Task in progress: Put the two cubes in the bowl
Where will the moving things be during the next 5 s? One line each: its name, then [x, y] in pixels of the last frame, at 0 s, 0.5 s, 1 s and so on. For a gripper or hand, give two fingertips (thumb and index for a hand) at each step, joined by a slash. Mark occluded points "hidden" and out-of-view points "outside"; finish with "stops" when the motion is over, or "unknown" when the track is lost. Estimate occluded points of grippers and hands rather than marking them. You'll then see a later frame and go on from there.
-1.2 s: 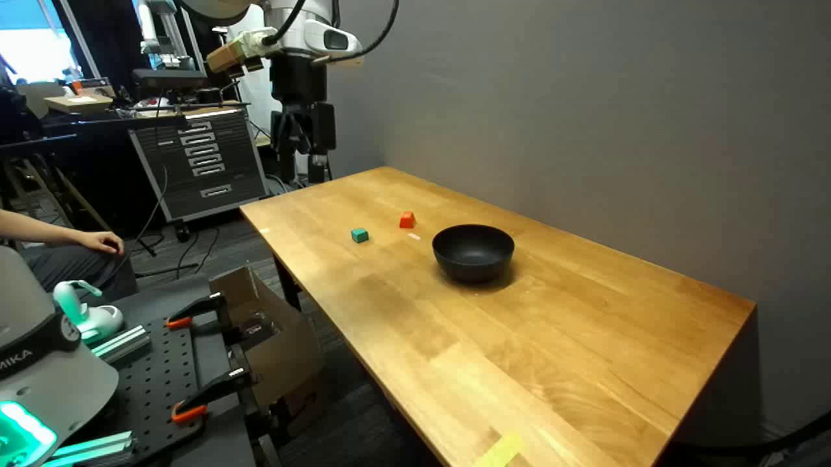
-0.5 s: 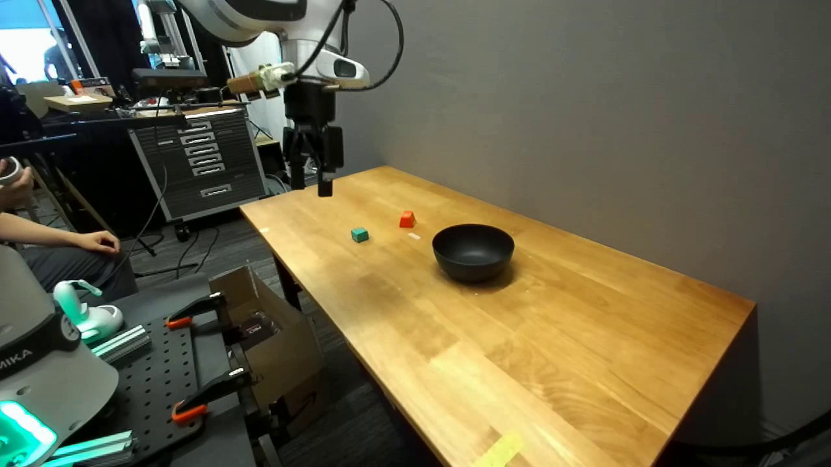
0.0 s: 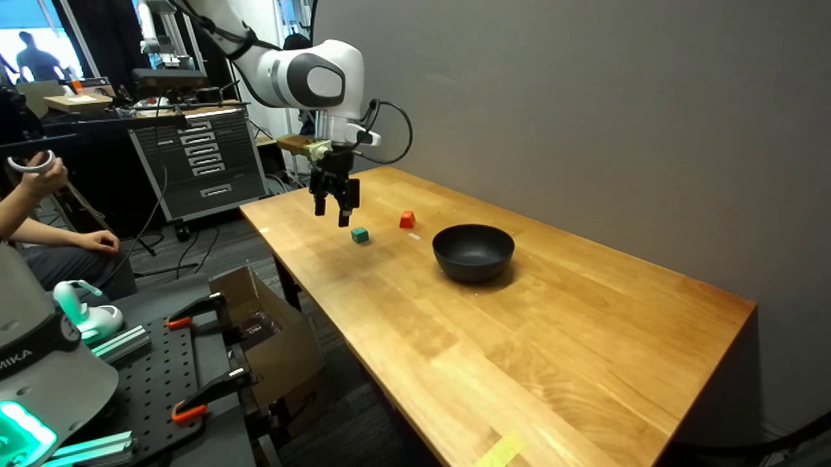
green cube: [360, 235] [360, 235] [360, 235] [367, 235] [400, 224] [433, 226] [462, 243] [490, 256] stops
hand on the left: [40, 153]/[61, 161] [41, 156]/[61, 164] [42, 159]/[62, 168] [27, 169]/[43, 176] [7, 171]/[29, 177] [34, 165]/[60, 173] [56, 157]/[81, 164] [67, 144]/[92, 147] [97, 137]/[113, 148] [102, 134]/[118, 139] [88, 135]/[105, 139]
gripper: [343, 226]/[321, 216] [358, 235]/[338, 226] [367, 245]/[349, 236] [370, 240]/[362, 237] [408, 230]/[402, 230] [439, 209]/[434, 212] [451, 213]/[438, 218] [414, 208]/[399, 203] [413, 219]/[396, 210] [414, 225]/[395, 217] [412, 225]/[399, 221]

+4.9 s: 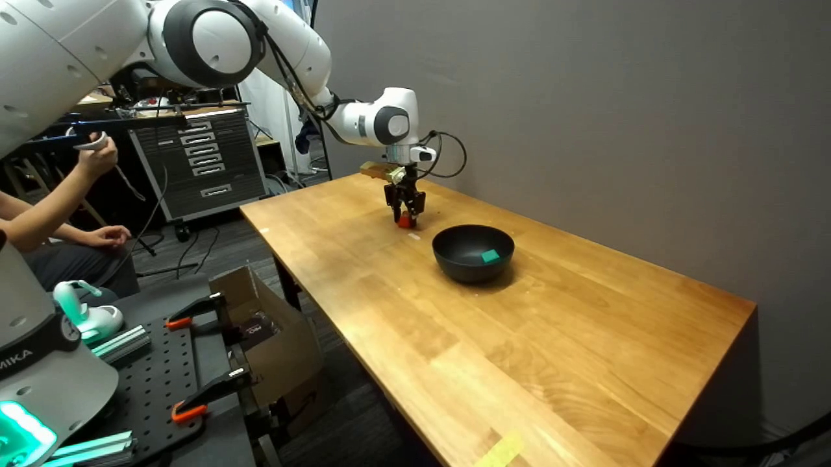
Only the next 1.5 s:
red cube: [406, 221] [425, 210] [471, 196] [467, 250]
hand on the left: [95, 134]/[110, 137] [45, 145]/[72, 151] [42, 185]/[60, 195] [8, 182]/[14, 187]
gripper: [413, 226]/[398, 221] [430, 216]/[420, 215] [476, 200]/[466, 203] [465, 227]/[450, 232]

